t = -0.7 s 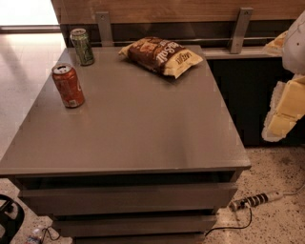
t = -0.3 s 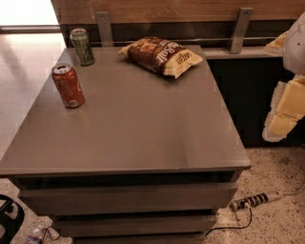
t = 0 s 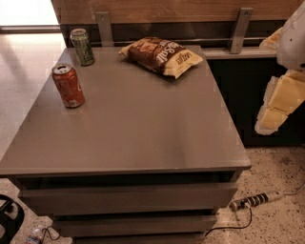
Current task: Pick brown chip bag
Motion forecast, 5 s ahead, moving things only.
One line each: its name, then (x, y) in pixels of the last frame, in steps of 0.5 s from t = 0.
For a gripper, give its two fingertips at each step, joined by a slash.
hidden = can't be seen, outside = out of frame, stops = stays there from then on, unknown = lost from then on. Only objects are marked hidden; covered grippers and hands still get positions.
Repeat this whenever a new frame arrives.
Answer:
robot gripper with yellow fingers: (263, 131)/(261, 46) (238, 114)/(249, 39) (220, 101)/(237, 39) (206, 90)/(225, 42) (192, 80)/(212, 45) (188, 79)/(208, 44) (176, 75)/(196, 41) (166, 71)/(185, 41) (160, 70)/(178, 41) (156, 70)/(173, 42) (153, 70)/(168, 44)

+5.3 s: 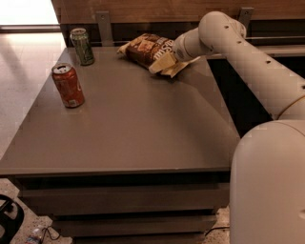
brown chip bag: (158, 54) (152, 52) (147, 50) (146, 48) (145, 47) (145, 46) (145, 46) (145, 46) (142, 42) (139, 30) (135, 17)
robot gripper with yellow fingers: (151, 70)/(166, 45) (148, 69)/(161, 48) (148, 66)/(156, 54) (149, 64)/(155, 55) (150, 62)/(154, 56) (150, 61)/(153, 57) (150, 61)/(153, 56) (150, 61)/(153, 56) (152, 51)/(155, 47) (151, 39)/(155, 34) (151, 26)/(154, 21)

